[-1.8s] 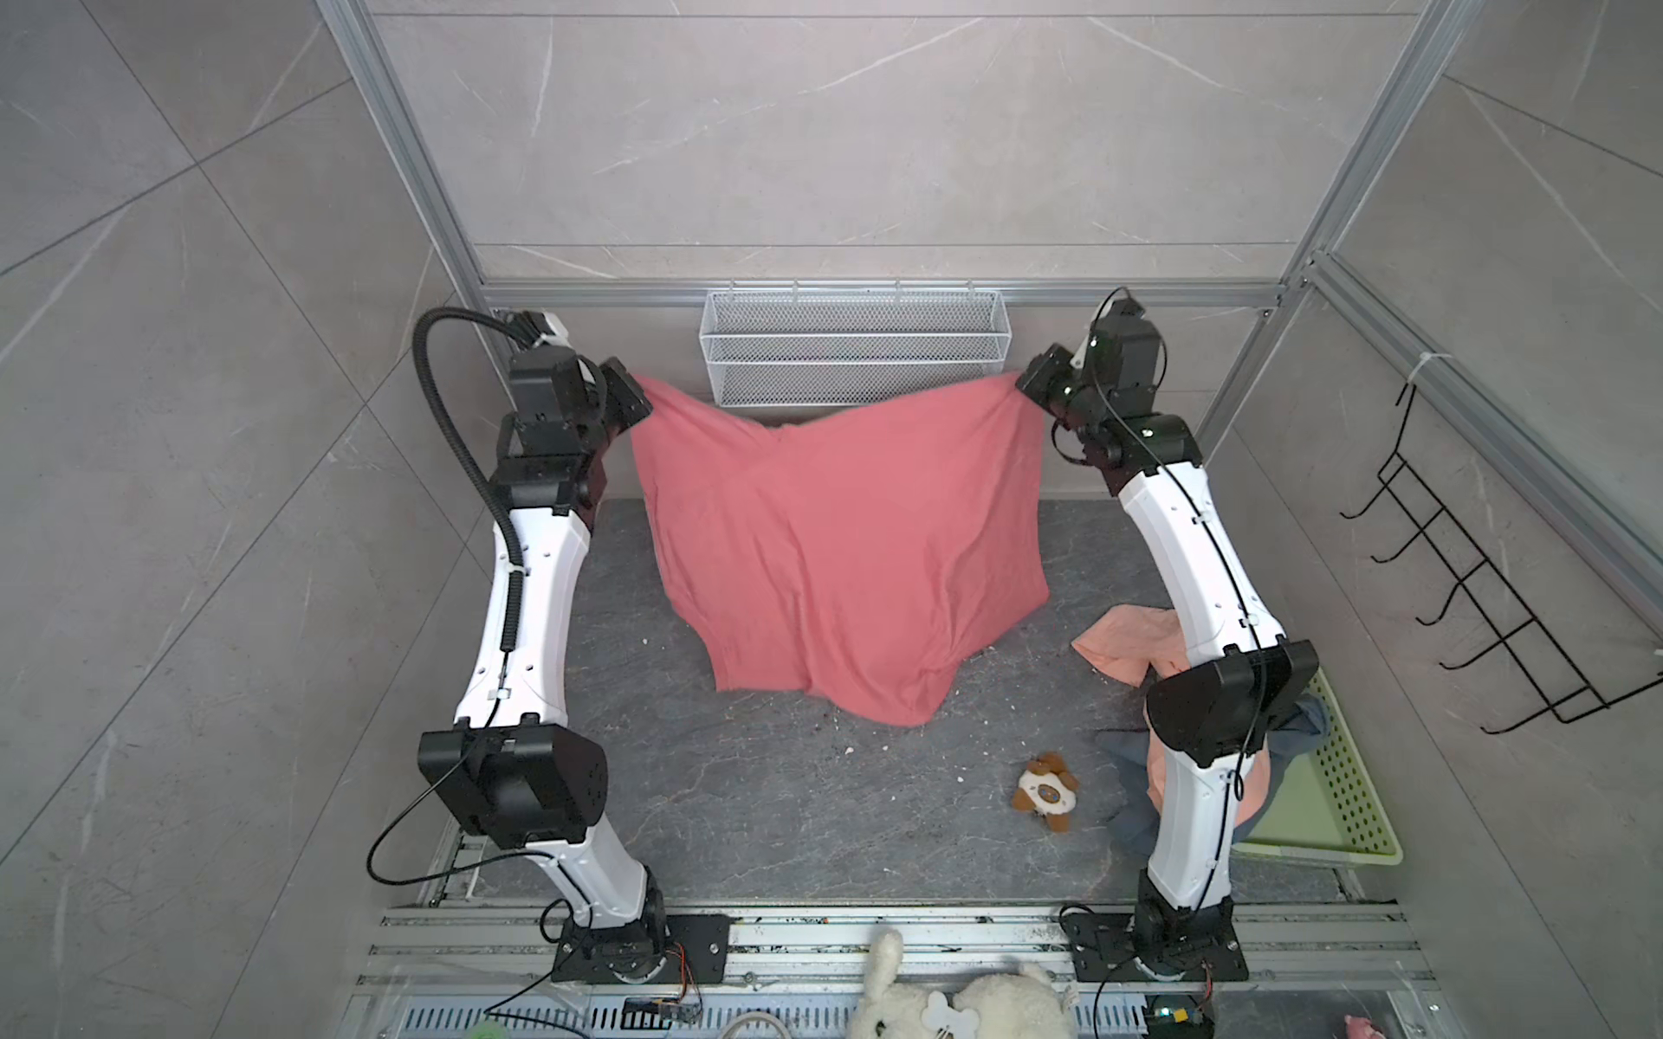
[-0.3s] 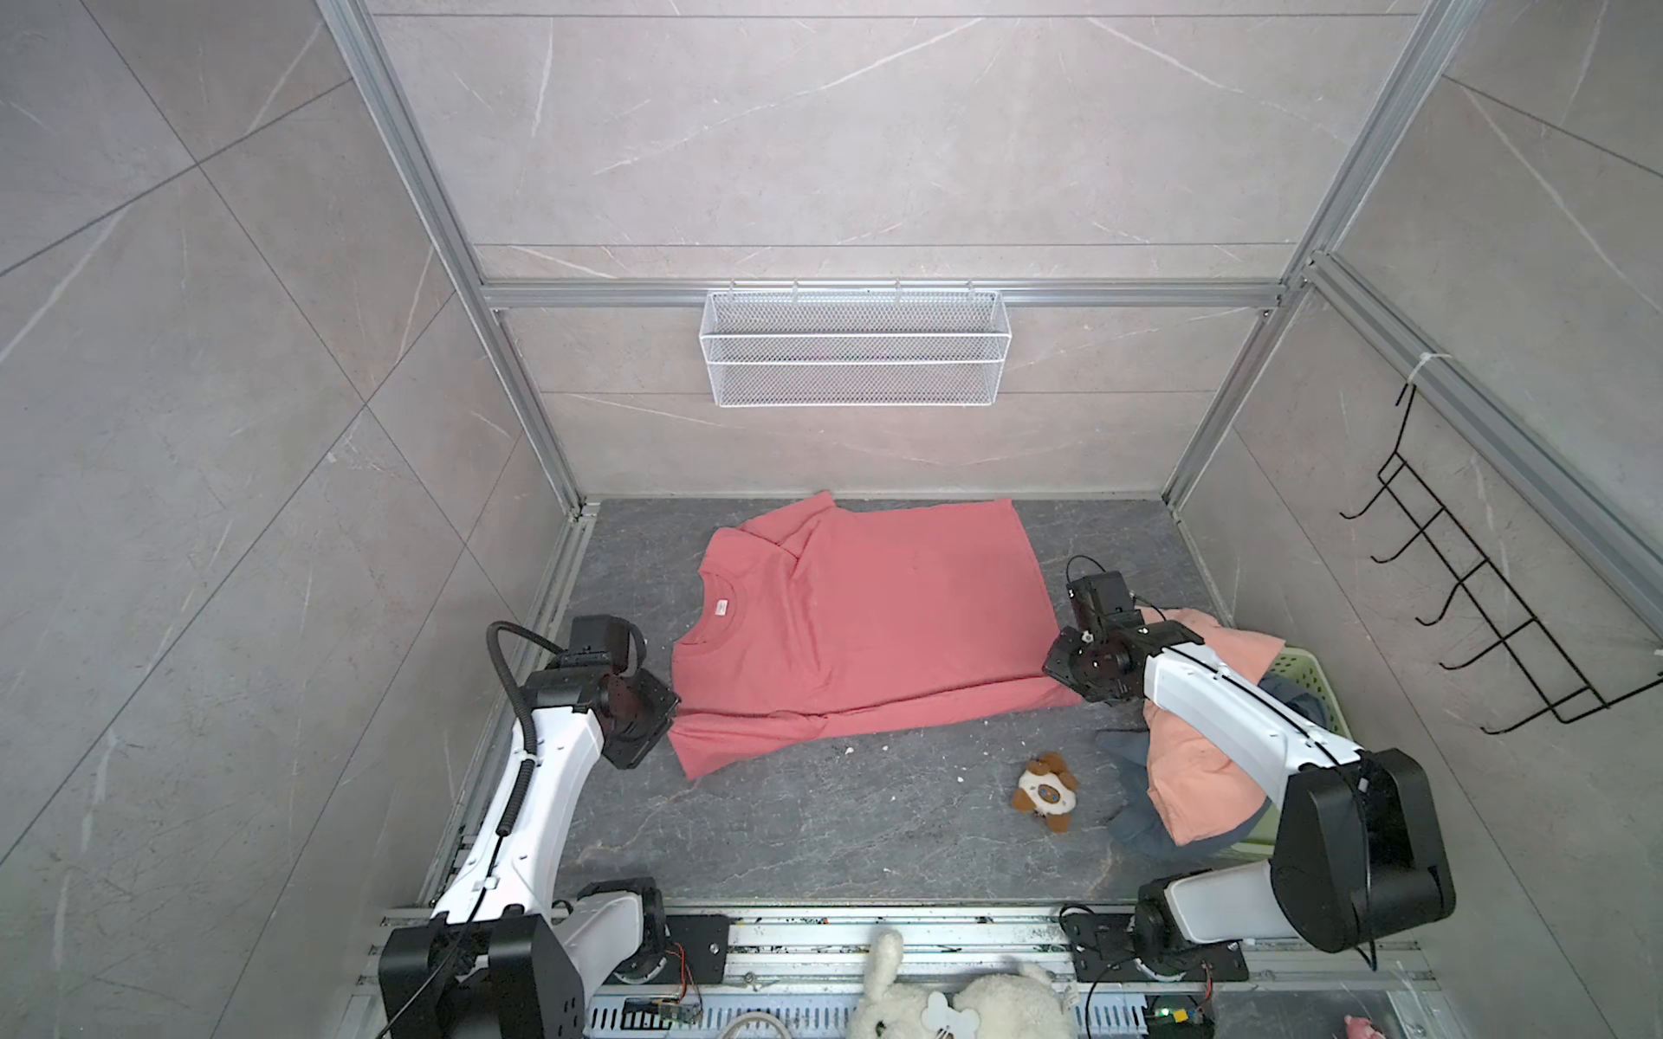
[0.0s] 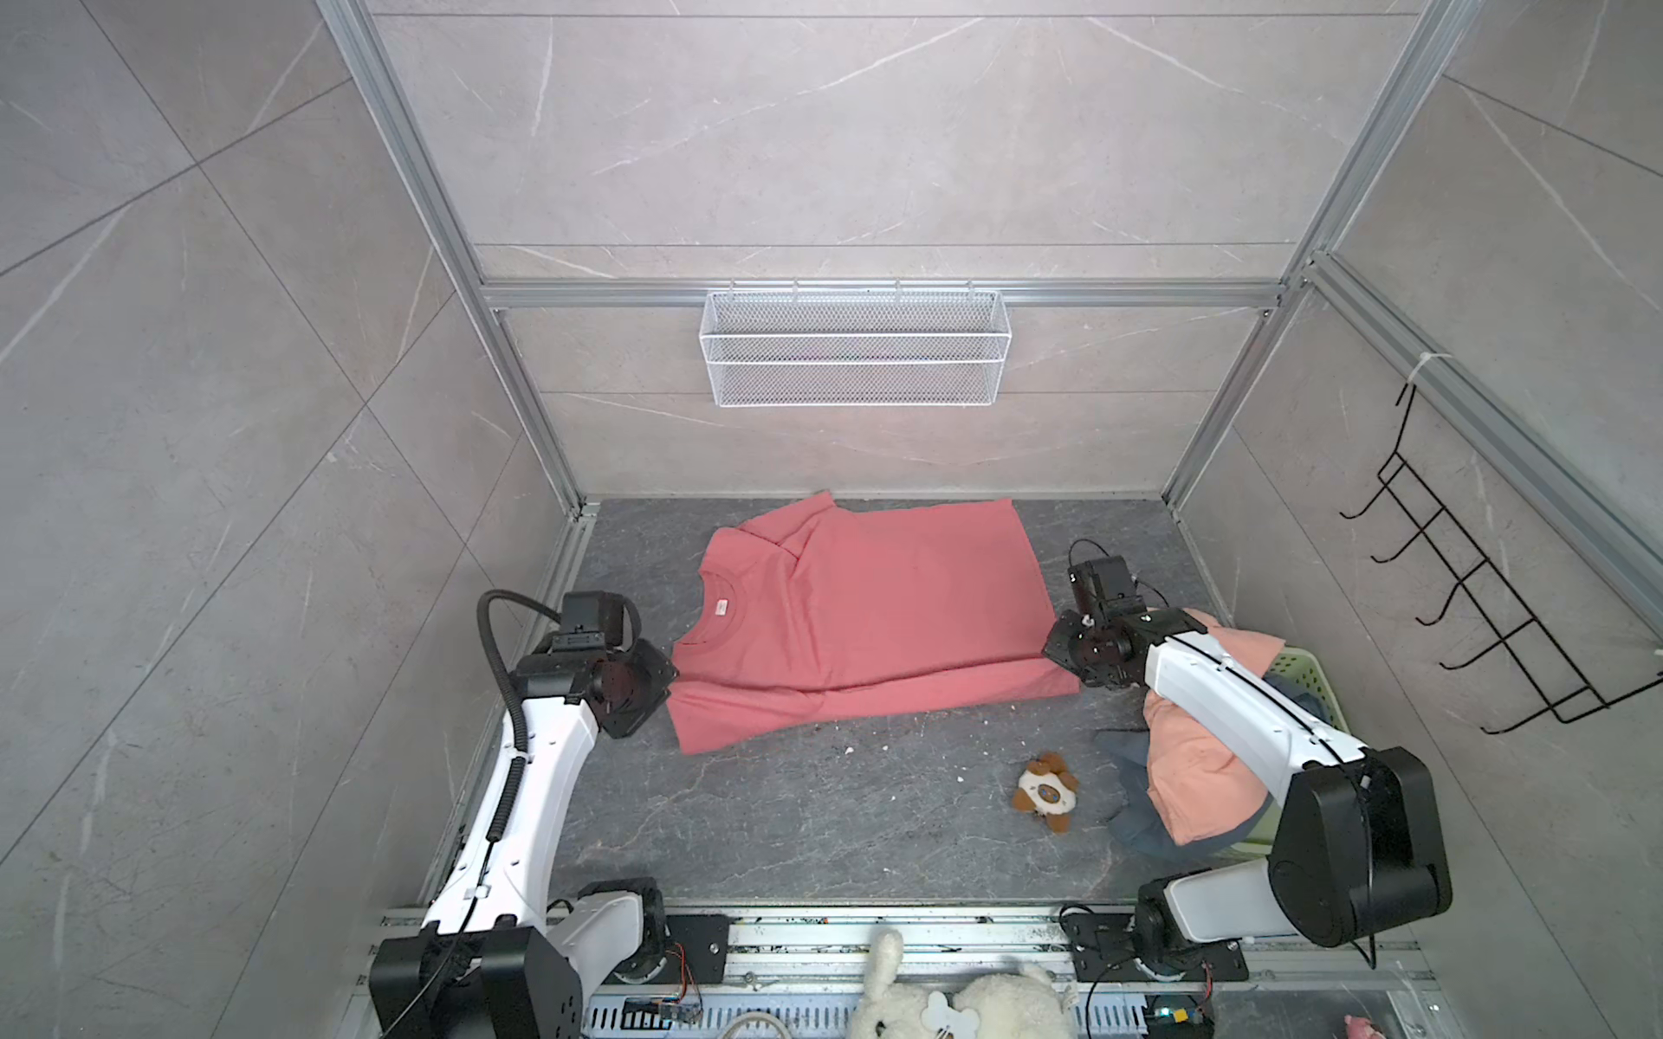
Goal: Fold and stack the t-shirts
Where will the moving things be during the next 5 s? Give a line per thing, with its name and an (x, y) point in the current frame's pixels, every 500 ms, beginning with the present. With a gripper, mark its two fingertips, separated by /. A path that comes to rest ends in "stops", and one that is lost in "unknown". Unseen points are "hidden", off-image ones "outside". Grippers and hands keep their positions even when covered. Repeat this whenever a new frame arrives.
coral red t-shirt: (868, 616) (868, 605) (868, 603) (874, 631) (876, 635) (851, 602) (837, 587) stops
small brown and white plush toy: (1045, 792) (1045, 792) (1045, 792) (1045, 792) (1045, 792) (1045, 792) (1045, 792) (1045, 792) (1054, 800) (1085, 823) (1090, 819)
robot's left gripper: (659, 690)/(660, 690) (673, 590)/(673, 590) (652, 657)/(672, 642) (673, 625)/(707, 598) (745, 649)/(775, 624) (718, 601)/(745, 575) (702, 583)/(728, 557) (703, 573)/(732, 546) (709, 598)/(740, 571) (708, 610)/(740, 583) (666, 645)/(707, 622)
robot's right gripper: (1067, 653)/(1068, 653) (1072, 625)/(1073, 625) (1090, 638)/(1107, 648) (1043, 583)/(1074, 602) (978, 610)/(1005, 627) (943, 572)/(966, 589) (926, 562)/(955, 577) (954, 685)/(985, 707) (979, 729)/(1010, 754) (1024, 774)/(1060, 801) (1018, 689)/(1052, 717)

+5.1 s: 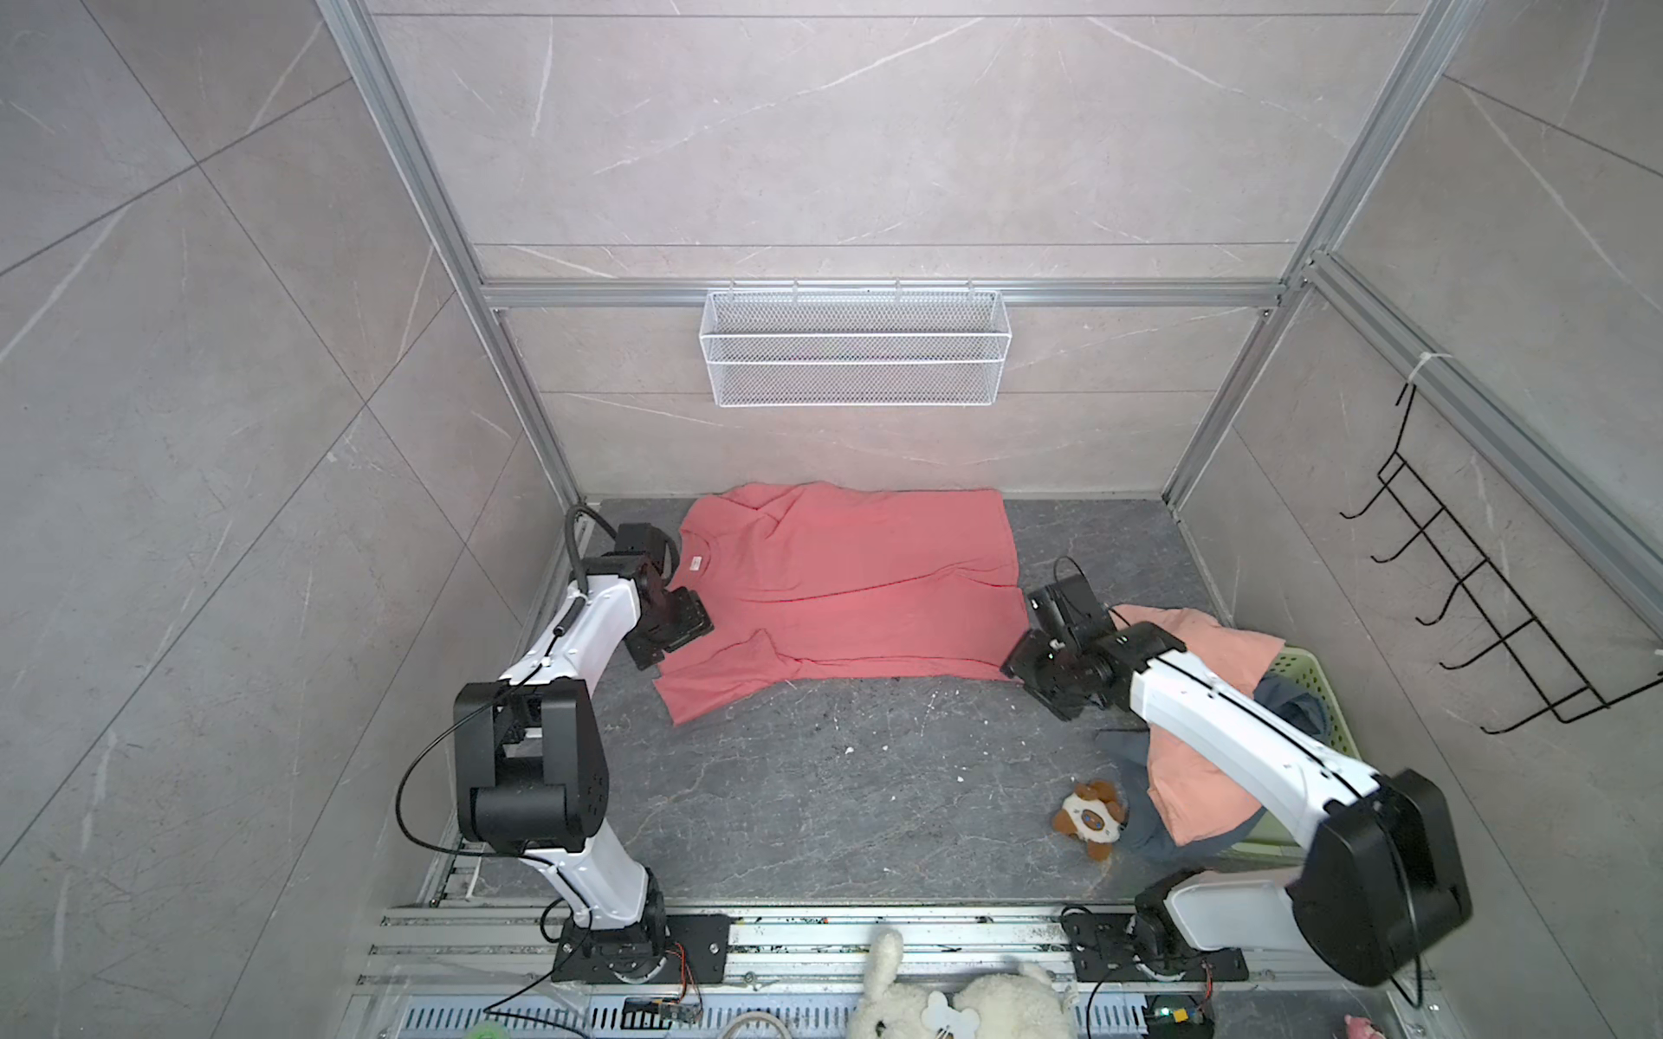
coral red t-shirt: (837, 587) (837, 587) (837, 587) (837, 587) (827, 577) (798, 549) (789, 516) (790, 482) (792, 448) (823, 578) (834, 632)
robot's left gripper: (660, 654)/(700, 631) (645, 674)/(674, 649) (649, 689)/(676, 666) (667, 674)/(668, 673) (666, 661)/(666, 661) (609, 542)/(609, 541) (495, 476)/(496, 476) (578, 385)/(578, 385) (470, 324)/(471, 324) (609, 612)/(610, 612) (638, 678)/(639, 678)
robot's right gripper: (1007, 666)/(1041, 693) (976, 628)/(1008, 654) (992, 640)/(1024, 668) (1015, 663)/(1047, 692) (1020, 679)/(1026, 686) (1070, 558)/(1071, 558) (1117, 456)/(1118, 457) (1019, 384)/(1020, 384) (1155, 333)/(1156, 334) (1074, 597)/(1075, 598) (1078, 654)/(1079, 654)

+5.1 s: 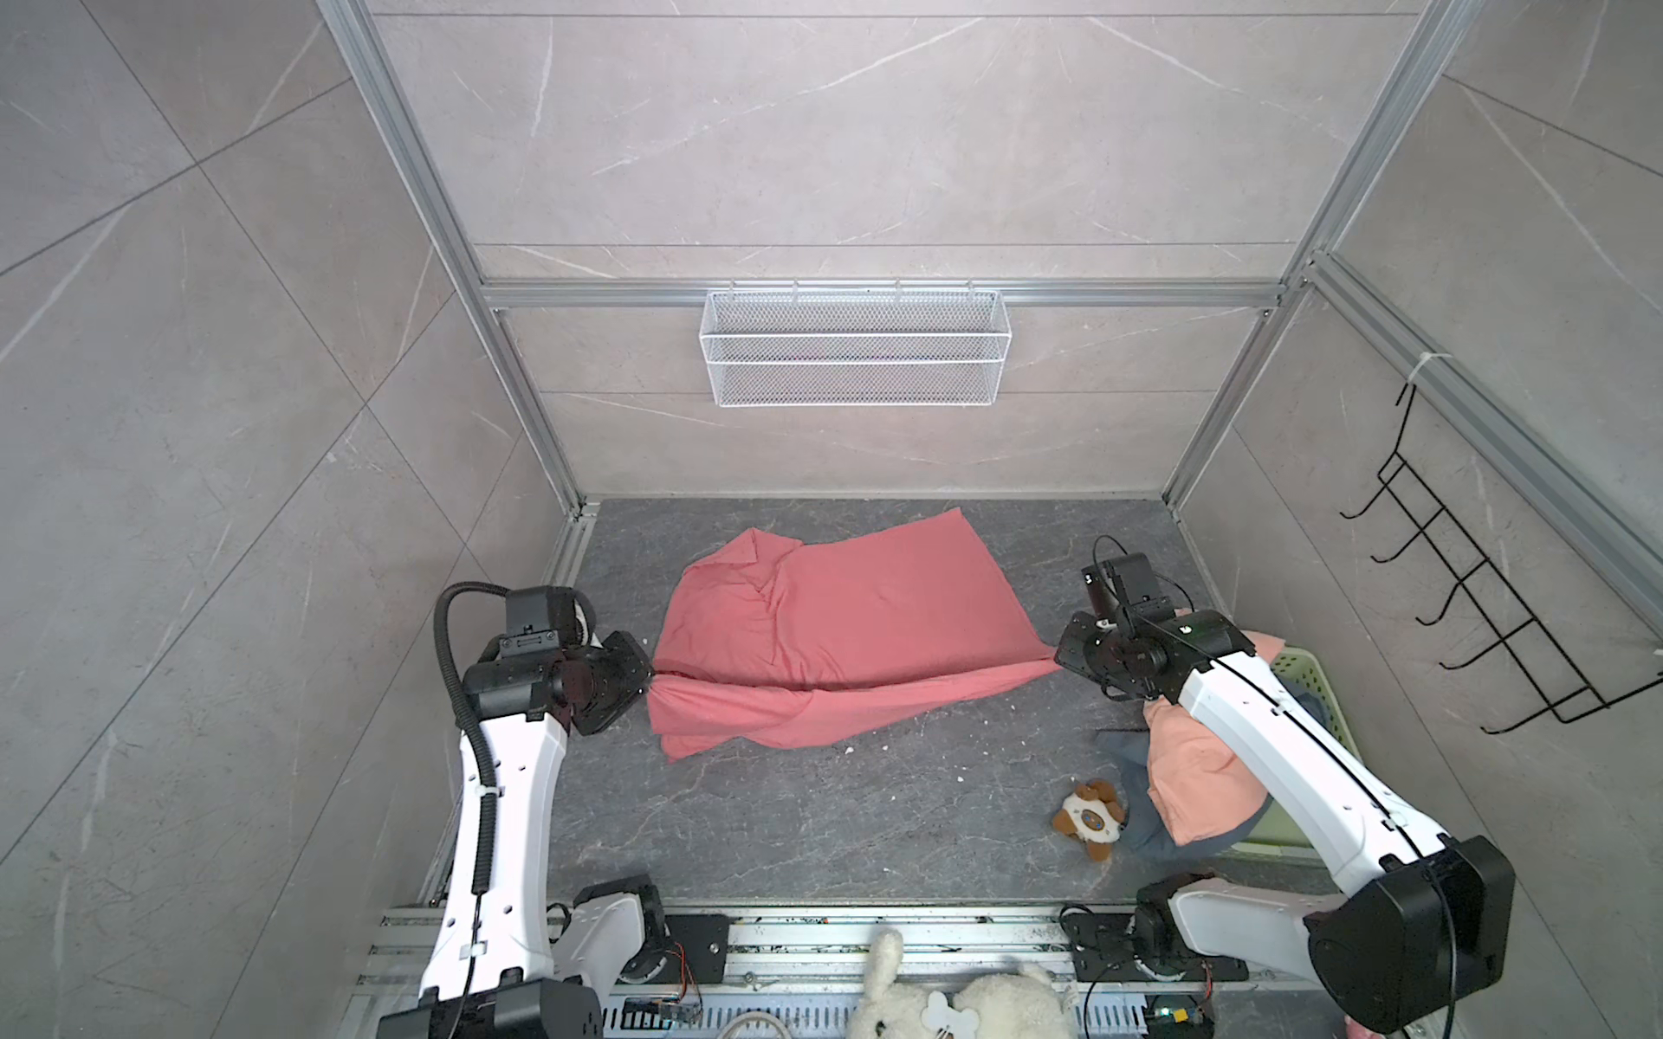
coral red t-shirt: (834, 634) (808, 568) (816, 568) (842, 611) (842, 612) (843, 609) (849, 580) (852, 552) (845, 543) (835, 428) (841, 567)
robot's left gripper: (644, 678)/(645, 678) (619, 436)/(620, 435) (648, 672)/(678, 645) (657, 751)/(682, 709) (687, 731)/(711, 696) (710, 718)/(721, 707) (656, 584)/(656, 584) (518, 442)/(518, 441) (600, 378)/(600, 377) (509, 286)/(509, 285) (658, 675)/(658, 675)
robot's right gripper: (1079, 654)/(1080, 654) (1032, 553)/(1033, 553) (1042, 618)/(1043, 618) (1038, 664)/(1039, 665) (1039, 663)/(1040, 664) (1052, 660)/(1053, 661) (1079, 581)/(1080, 582) (1196, 420)/(1197, 421) (1059, 370)/(1061, 371) (1158, 287)/(1159, 287) (1061, 621)/(1062, 622)

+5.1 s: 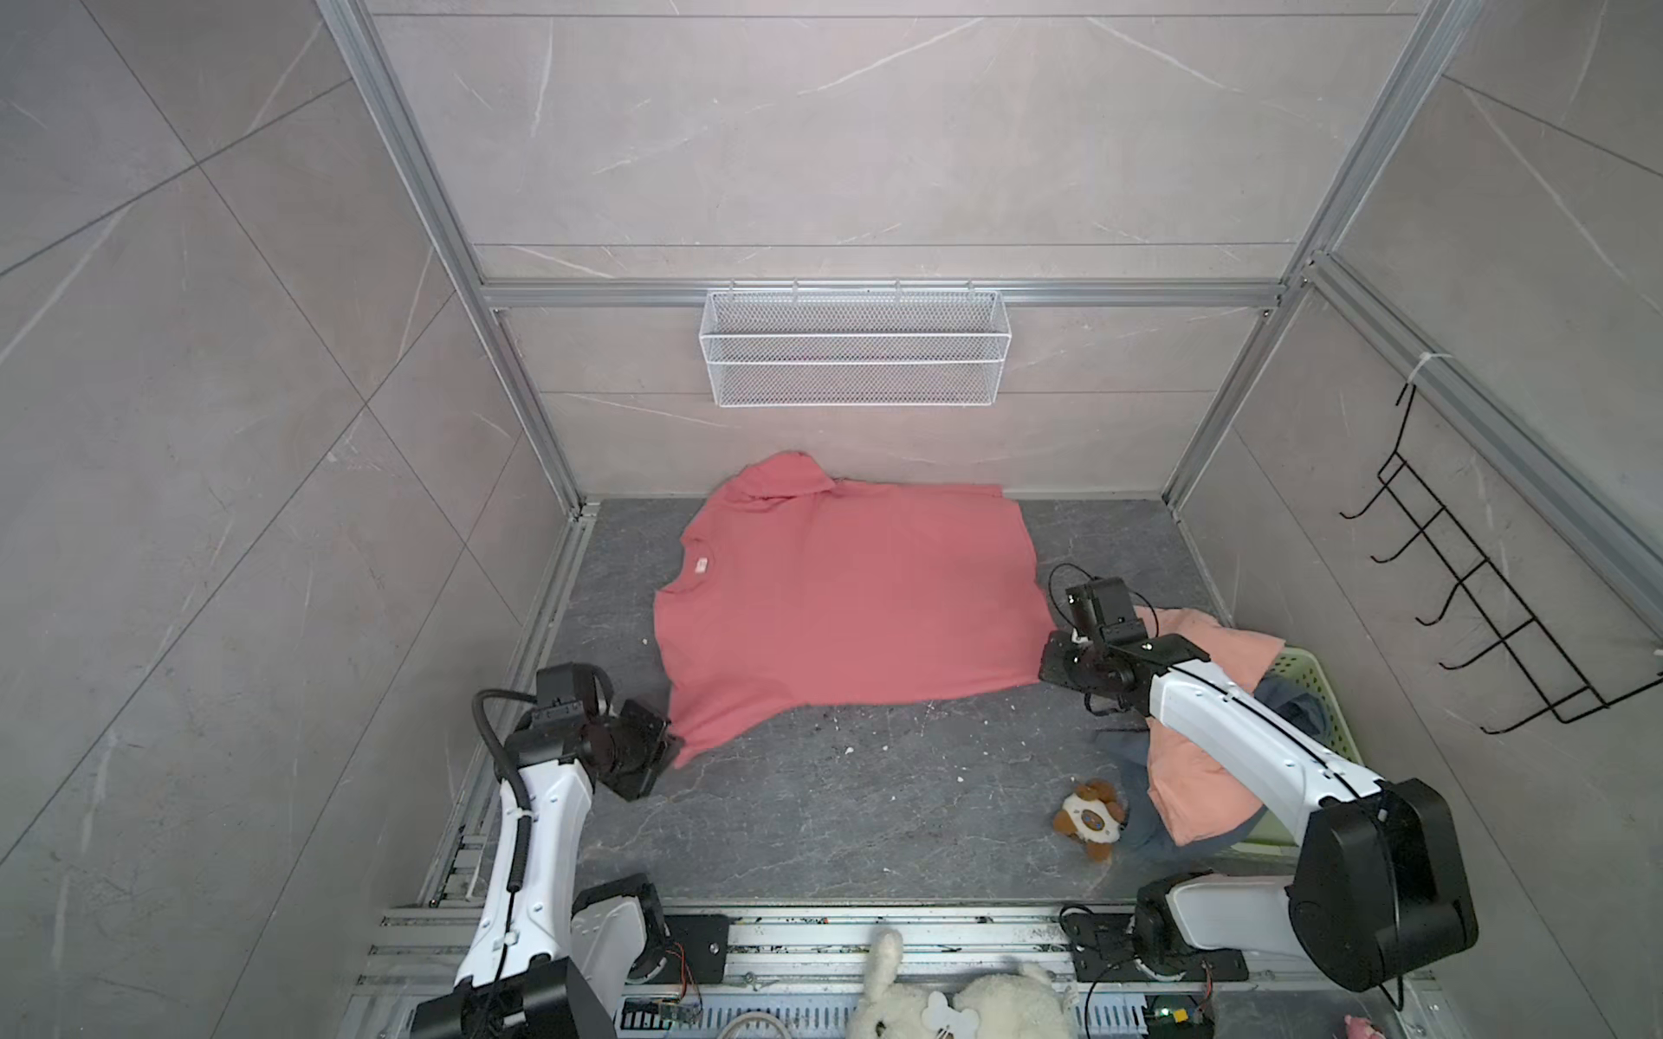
coral red t-shirt: (842, 595) (849, 641) (852, 658) (852, 671) stops
robot's left gripper: (678, 743)/(678, 743) (684, 789)/(684, 788) (674, 738)/(674, 738) (660, 696)/(671, 664) (684, 601)/(711, 569) (725, 509)/(748, 486) (759, 514)/(778, 491) (753, 510)/(771, 486) (705, 497)/(716, 470) (708, 492)/(720, 465) (697, 532)/(720, 497)
robot's right gripper: (1058, 662)/(1059, 662) (1057, 698)/(1059, 698) (1067, 677)/(1068, 677) (1057, 640)/(1092, 647) (982, 574)/(1007, 589) (957, 553)/(978, 569) (954, 566)/(975, 583) stops

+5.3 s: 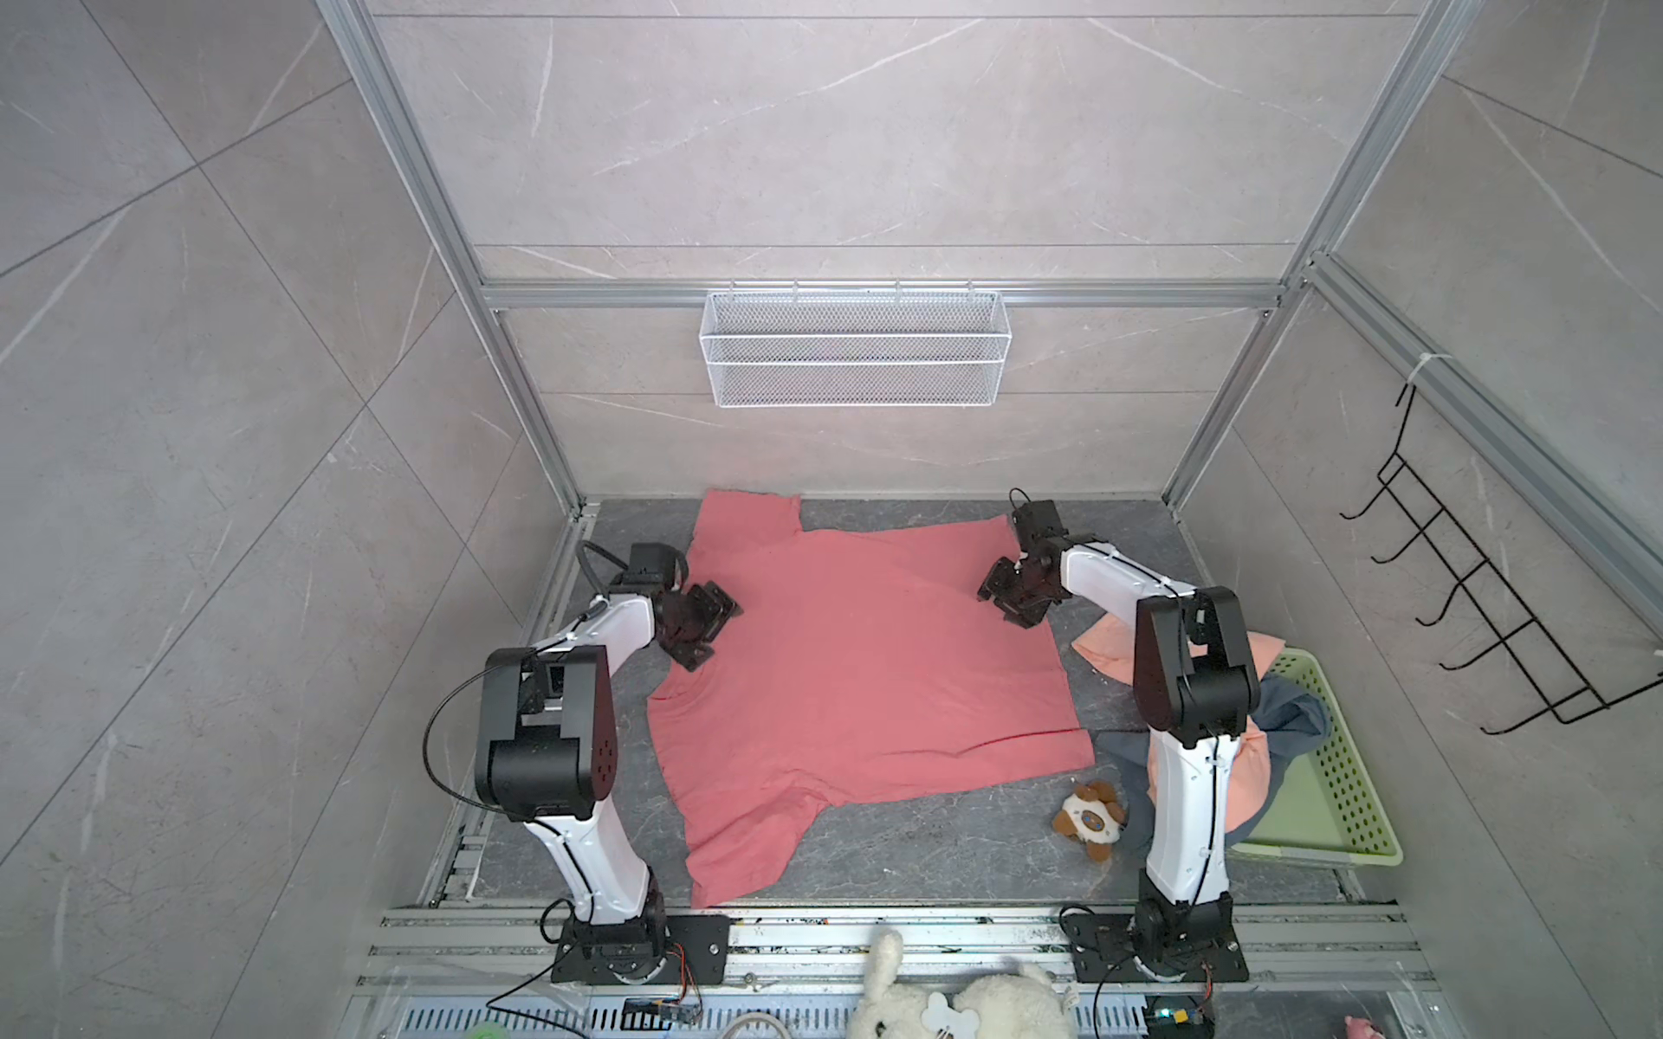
robot's left gripper: (712, 647)/(739, 610) (705, 693)/(730, 652) (682, 706)/(706, 663) (665, 554)/(695, 526) (691, 541)/(718, 518) (708, 522)/(731, 500) (726, 522)/(739, 512) (727, 522)/(728, 521) (730, 516)/(730, 516) (707, 469)/(707, 468) (699, 542)/(699, 542)
robot's right gripper: (978, 597)/(1003, 614) (998, 640)/(1025, 658) (1009, 654)/(1036, 673) (1021, 547)/(1055, 569) (1013, 525)/(1044, 547) (1001, 517)/(1030, 538) (1005, 528)/(1034, 547) (1006, 534)/(1027, 547) (1017, 538)/(1017, 538) (1031, 523)/(1032, 524) (1039, 553)/(1040, 554)

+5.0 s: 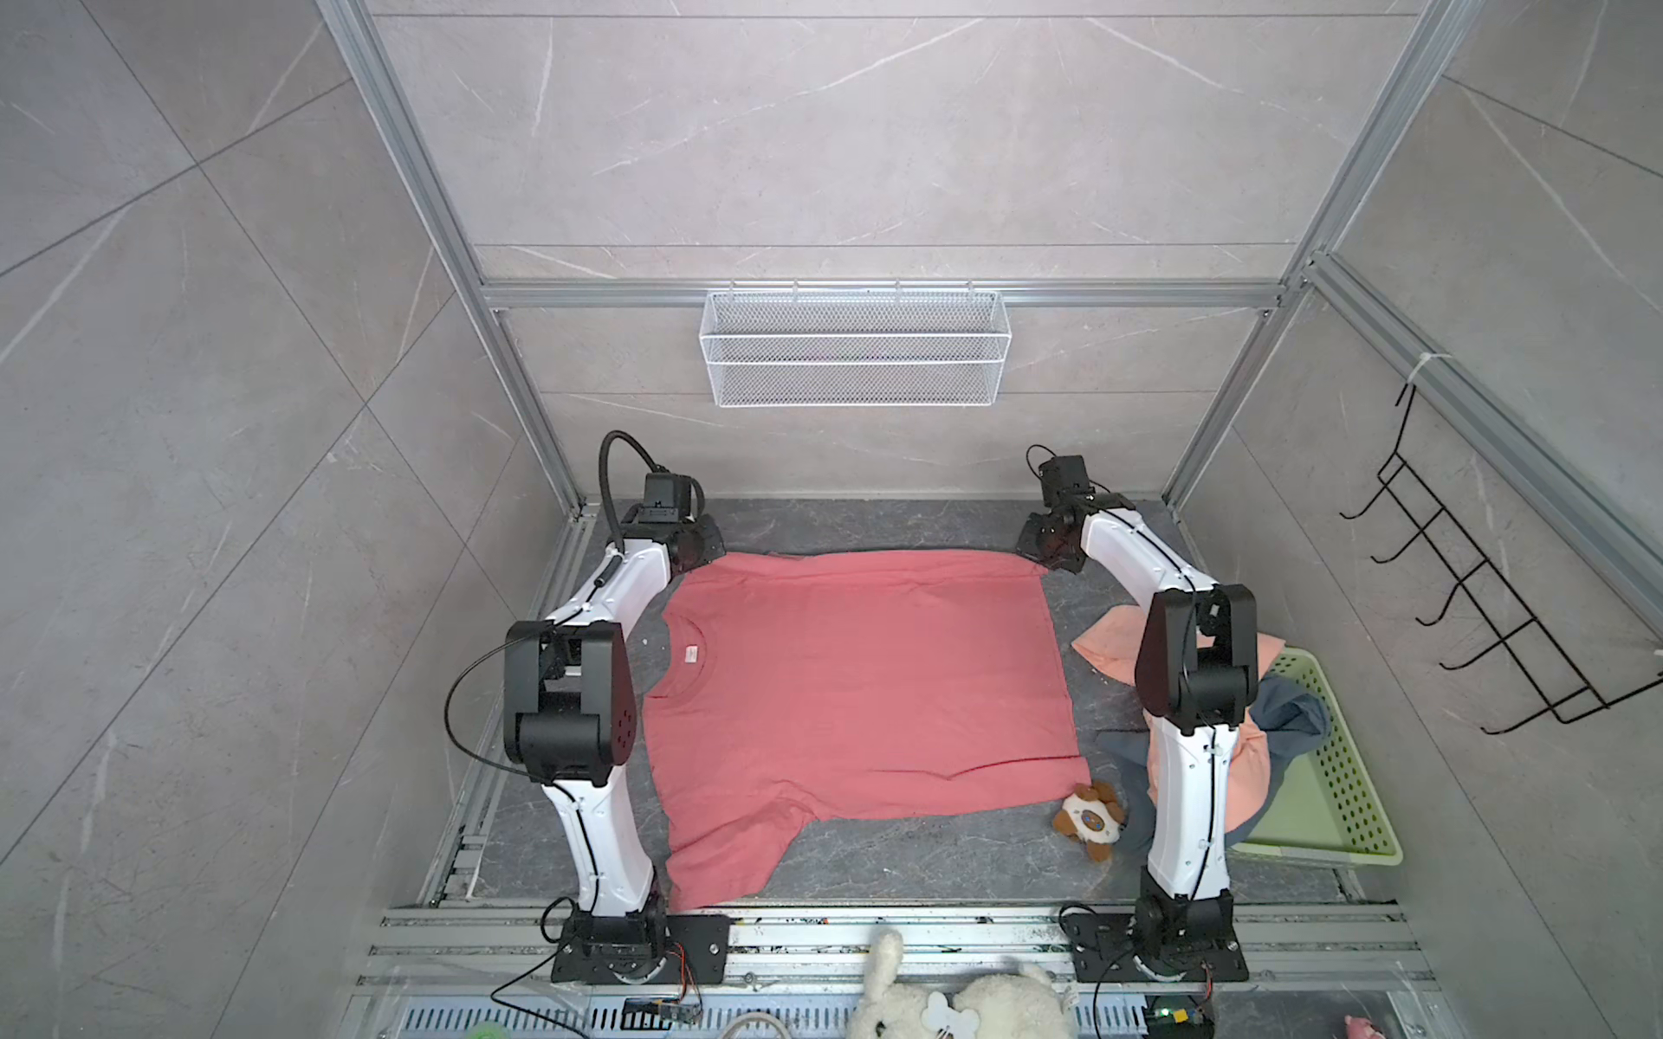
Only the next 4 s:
robot's left gripper: (699, 542)/(699, 542) (690, 575)/(690, 575) (688, 591)/(689, 591) (688, 611)/(688, 611) (666, 600)/(691, 583) (717, 573)/(738, 562) (758, 587)/(779, 577) (758, 590)/(770, 583) (774, 593)/(774, 593)
robot's right gripper: (1039, 553)/(1040, 554) (1039, 563)/(1040, 563) (1041, 565)/(1041, 565) (1040, 586)/(1041, 587) (1051, 563)/(1074, 576) (980, 570)/(1002, 582) (982, 589)/(1004, 601) (972, 599)/(994, 610) (973, 599)/(995, 609)

